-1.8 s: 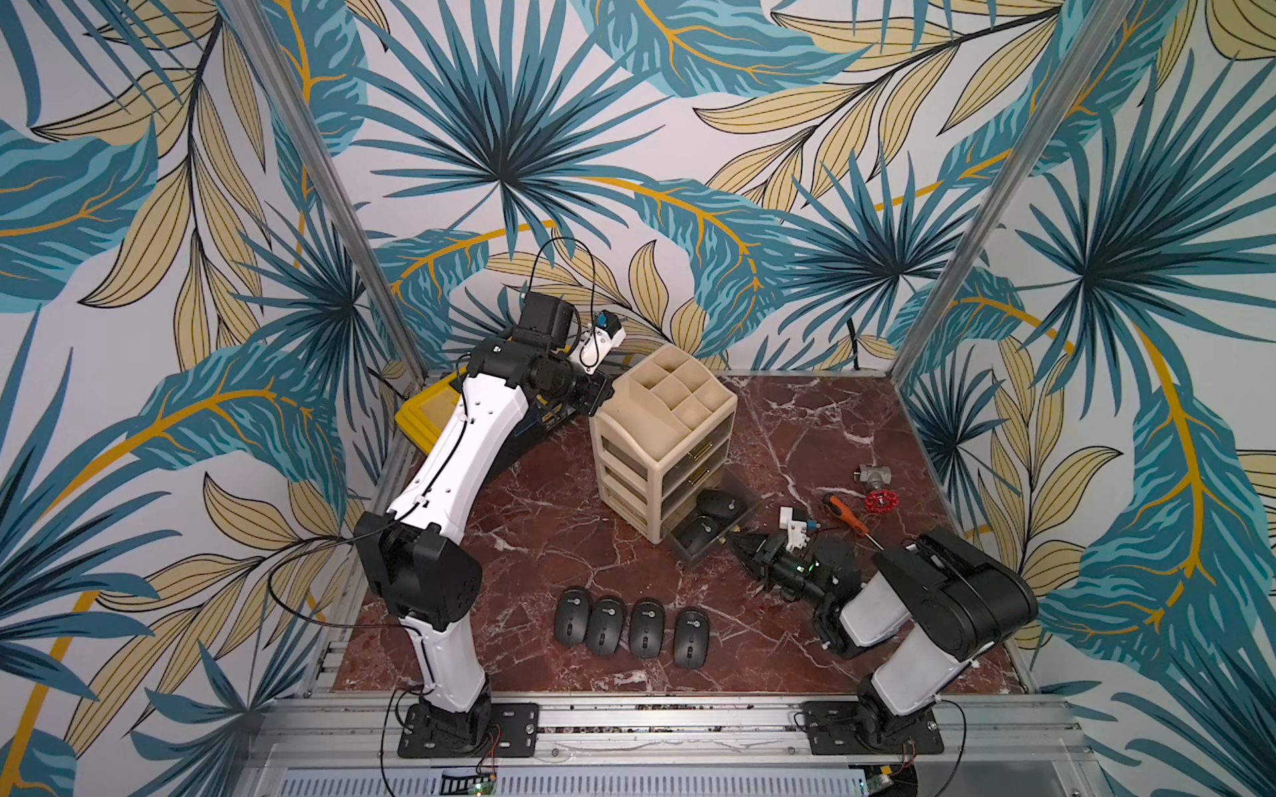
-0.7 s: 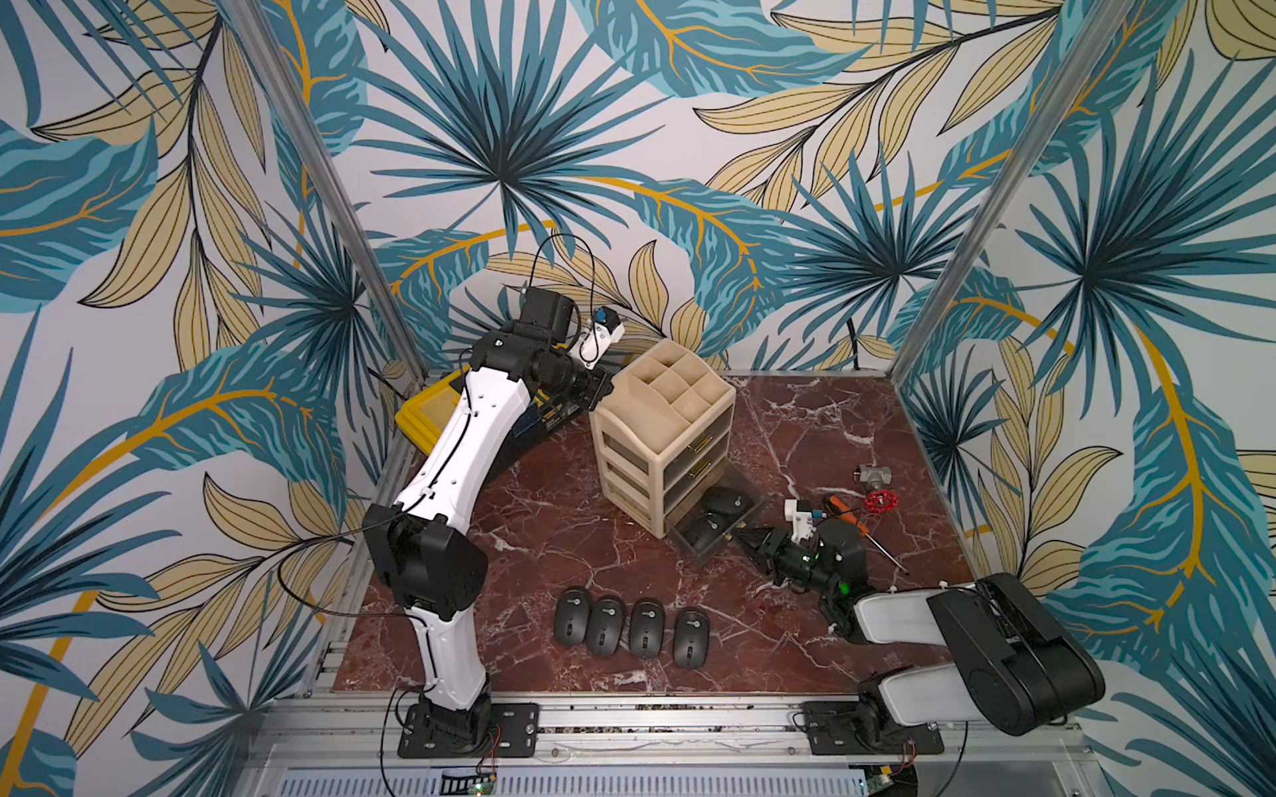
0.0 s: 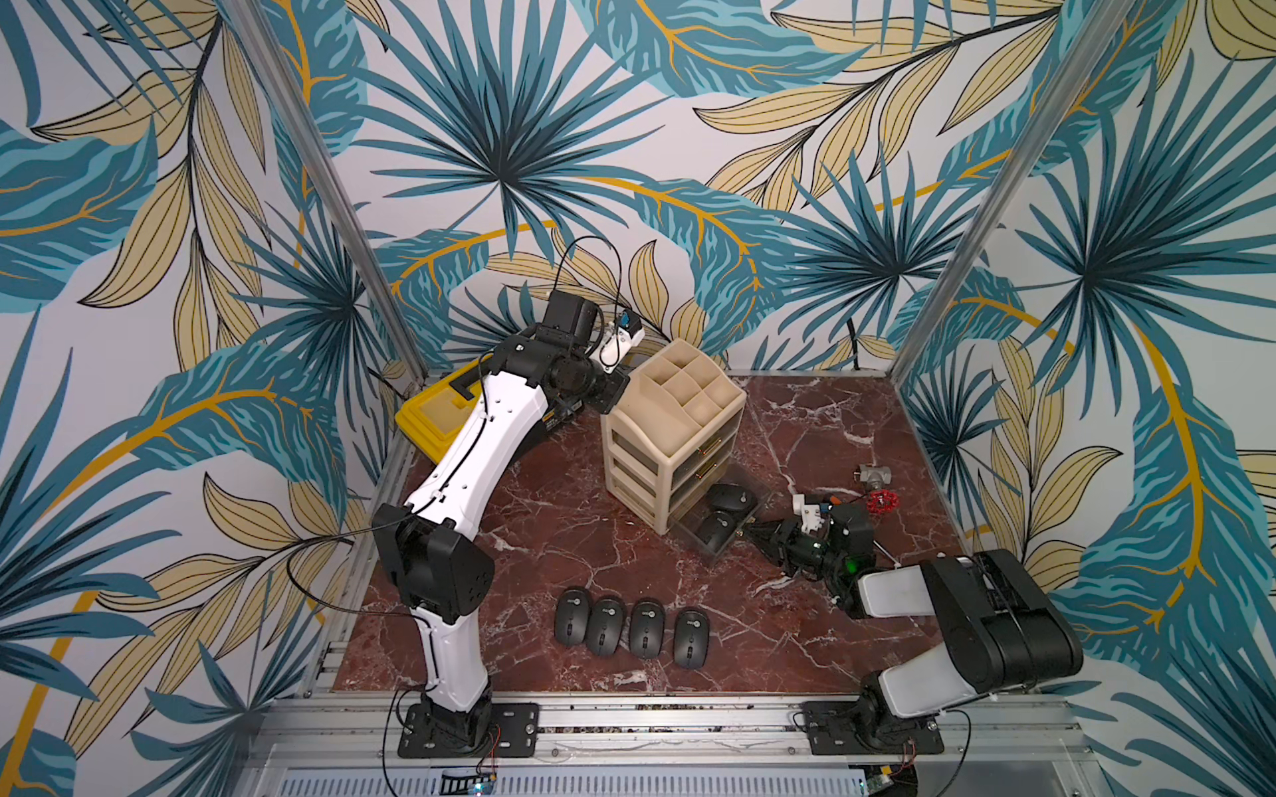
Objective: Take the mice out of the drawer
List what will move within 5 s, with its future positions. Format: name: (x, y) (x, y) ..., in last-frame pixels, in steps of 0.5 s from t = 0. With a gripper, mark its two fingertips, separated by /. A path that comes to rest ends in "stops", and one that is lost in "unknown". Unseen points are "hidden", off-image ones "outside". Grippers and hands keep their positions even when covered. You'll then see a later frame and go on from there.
left gripper: (614, 406)/(628, 385) (608, 395)/(626, 367) (688, 424)/(714, 395) (711, 481)/(738, 461) (715, 514)/(742, 507) (707, 521)/(734, 525) (700, 524)/(726, 534) stops
right gripper: (744, 532)/(750, 524) (750, 532)/(756, 522) (774, 514)/(784, 504) (794, 538)/(812, 523) (801, 551)/(824, 535) (798, 552)/(822, 539) stops

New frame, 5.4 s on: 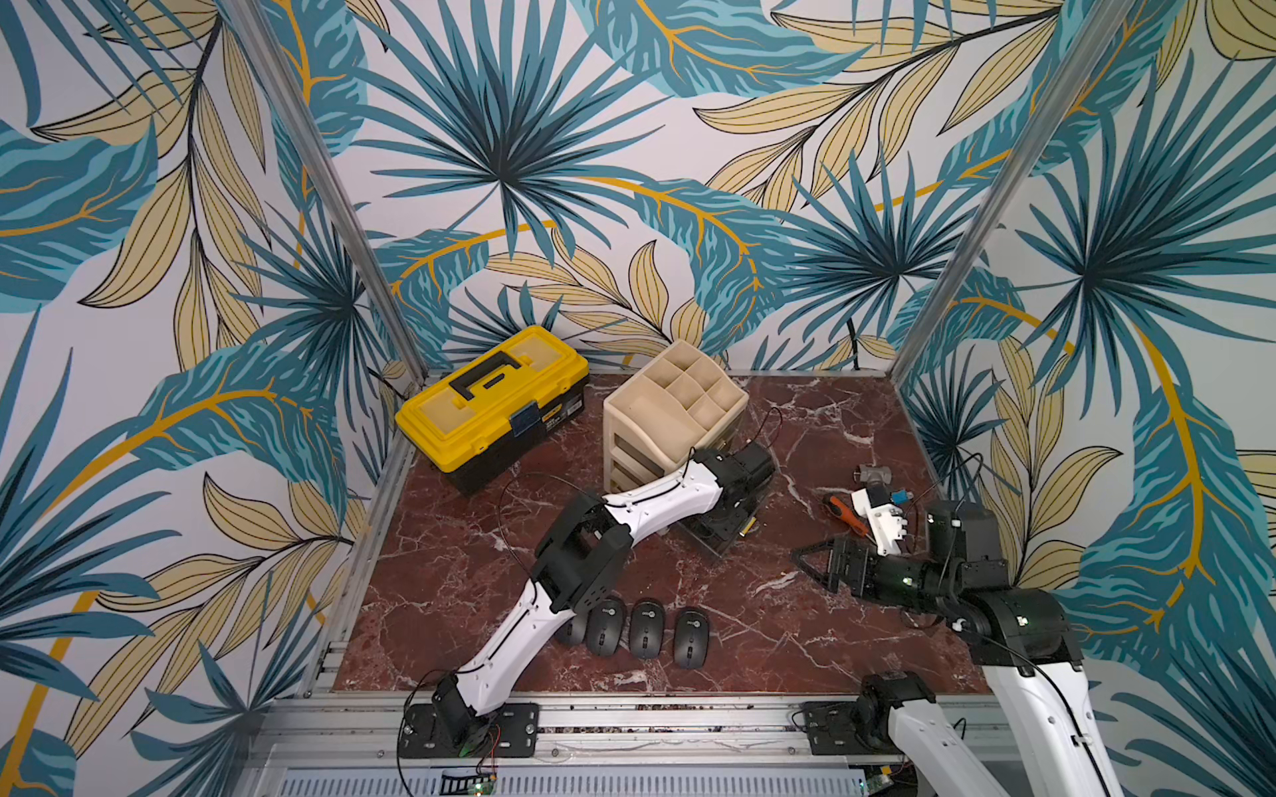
black computer mouse: (718, 528) (710, 524) (708, 508) (733, 551) (758, 594) (768, 622) (769, 639) stops
left gripper: (706, 522)/(730, 536) (698, 518)/(722, 532) (696, 504)/(722, 516) (724, 556)/(742, 549) (752, 609)/(763, 582) (761, 635)/(770, 605) (756, 644)/(768, 622) (764, 626)/(774, 602) (736, 536)/(760, 522) (727, 518)/(751, 505) (726, 511)/(751, 497)
right gripper: (792, 556)/(815, 542) (790, 554)/(813, 542) (790, 554)/(813, 542) (800, 571)/(822, 560) (809, 589)/(830, 578) (813, 600)/(834, 590) (813, 607)/(835, 597) (807, 604)/(829, 594) (797, 570)/(819, 560) (799, 552)/(819, 543) (798, 545)/(818, 537)

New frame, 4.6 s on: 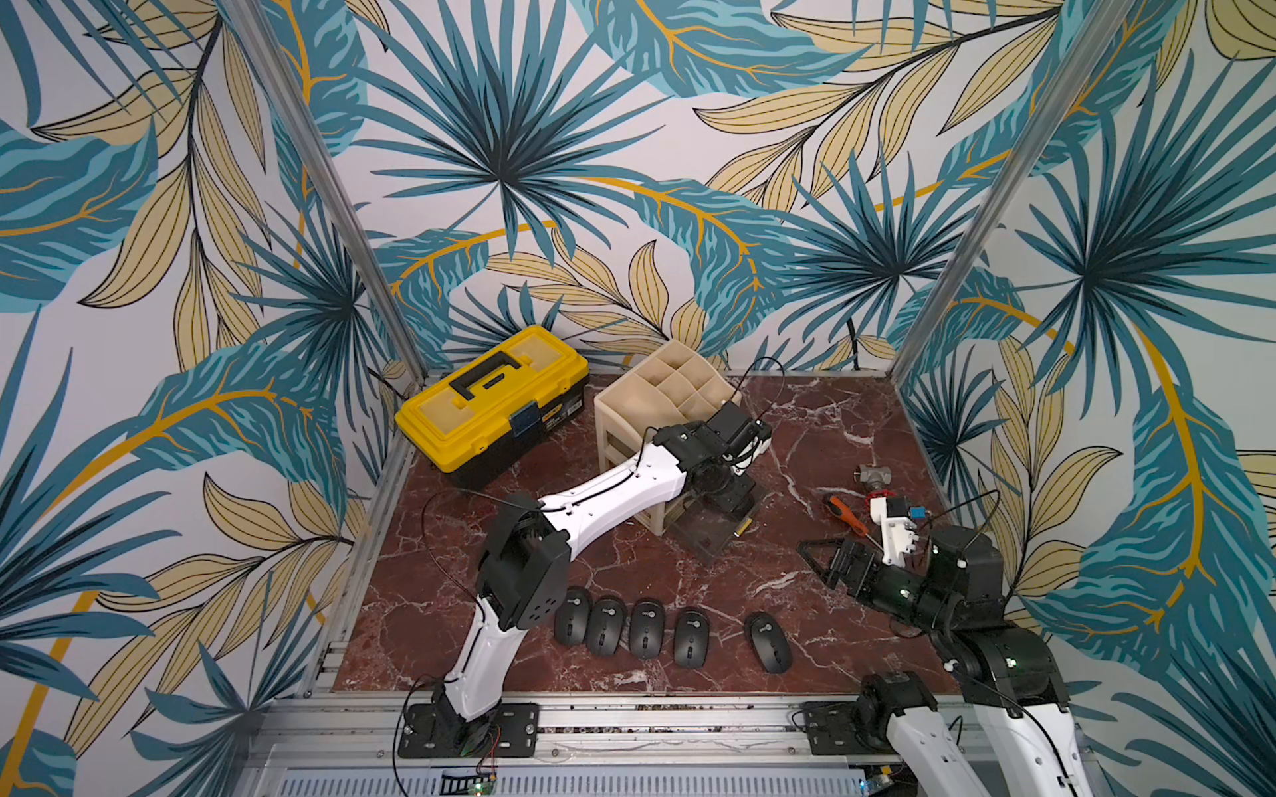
translucent drawer with gold handle: (716, 514) (716, 514) (716, 508) (716, 508) (716, 508) (716, 508) (712, 508) (702, 514) (702, 514) (702, 517) (692, 524)
black computer mouse: (730, 498) (730, 498) (728, 496) (728, 496) (728, 496) (726, 497) (719, 504) (696, 522) (698, 524) (696, 525) (688, 531)

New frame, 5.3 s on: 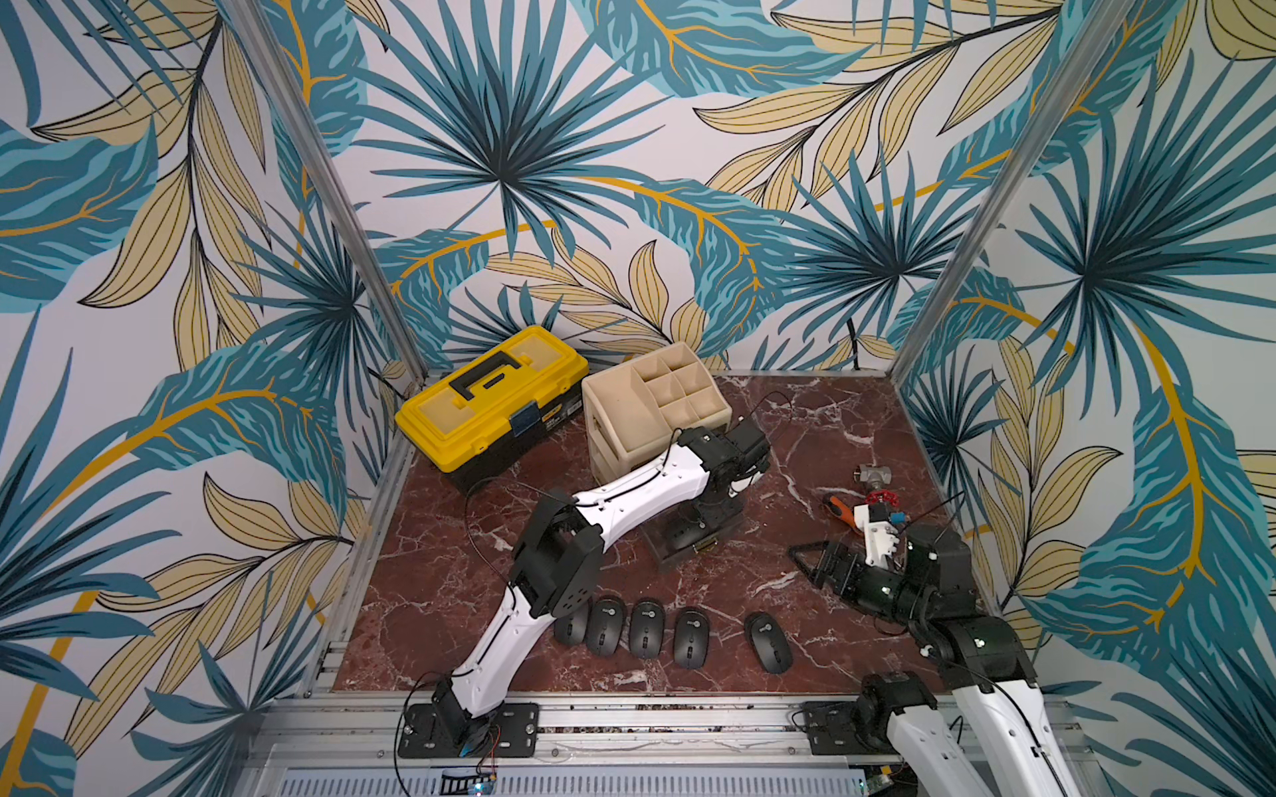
black computer mouse: (686, 532) (686, 532) (686, 532) (686, 532) (689, 535) (690, 534) (698, 524) (708, 512) (719, 524) (725, 597) (730, 632)
left gripper: (700, 520)/(726, 518) (686, 520)/(712, 526) (680, 520)/(706, 530) (680, 523)/(706, 533) (681, 526)/(704, 542) (682, 524)/(704, 542) (689, 515)/(712, 533) (698, 505)/(722, 523) (708, 518)/(732, 535) (710, 600)/(743, 606) (714, 634)/(749, 634)

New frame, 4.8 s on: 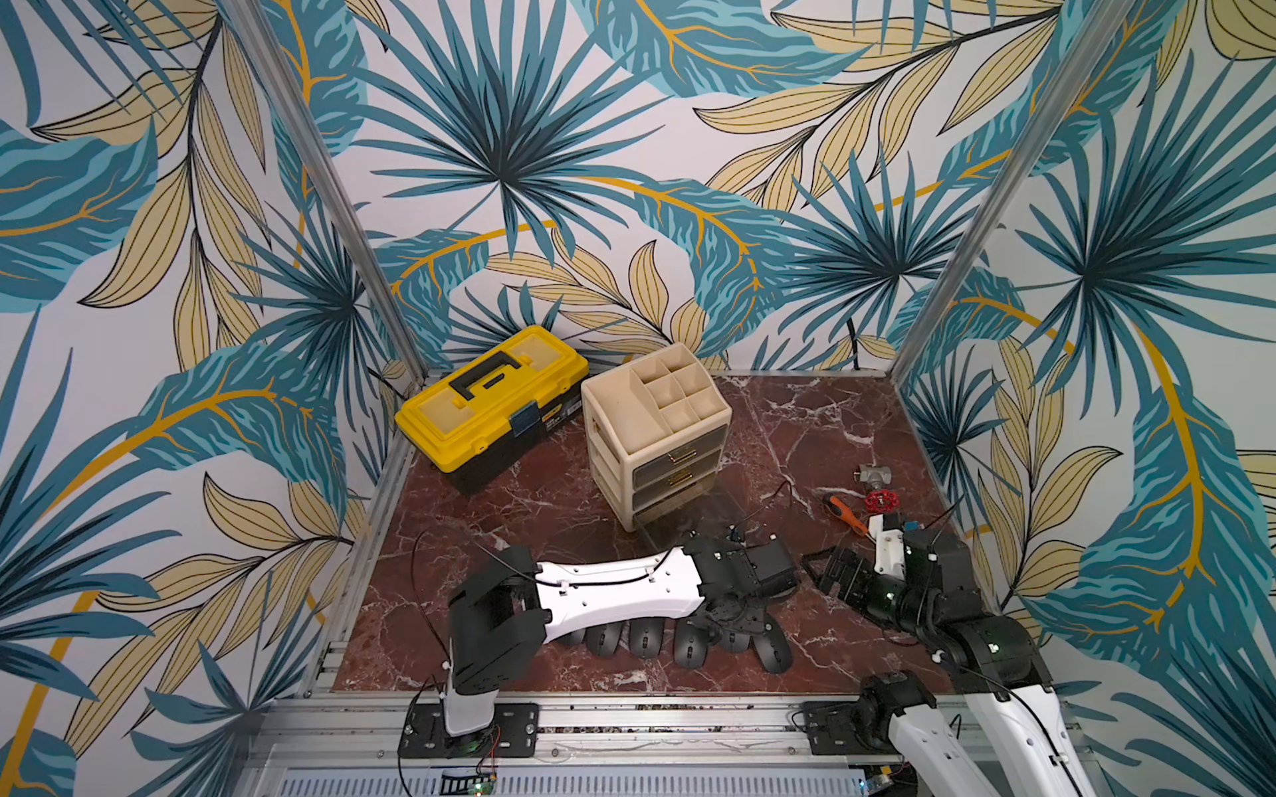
translucent drawer with gold handle: (692, 524) (692, 524) (692, 524) (692, 524) (692, 524) (691, 523) (690, 519) (675, 504) (662, 492) stops
left gripper: (716, 630)/(750, 630) (710, 642)/(748, 642) (706, 643)/(751, 643) (706, 630)/(753, 633) (704, 545)/(743, 545) (634, 463)/(665, 448) (611, 404)/(620, 369) (620, 403)/(627, 366) (618, 409)/(625, 374) (570, 435)/(578, 407) (528, 508)/(544, 491)
right gripper: (801, 560)/(819, 550) (801, 562)/(819, 552) (800, 562)/(818, 552) (793, 562)/(809, 554) (776, 569)/(788, 561) (741, 565)/(751, 555) (722, 546)/(730, 535) (700, 522)/(708, 511) (688, 504)/(697, 492) (725, 499)/(734, 480) (799, 498)/(803, 471)

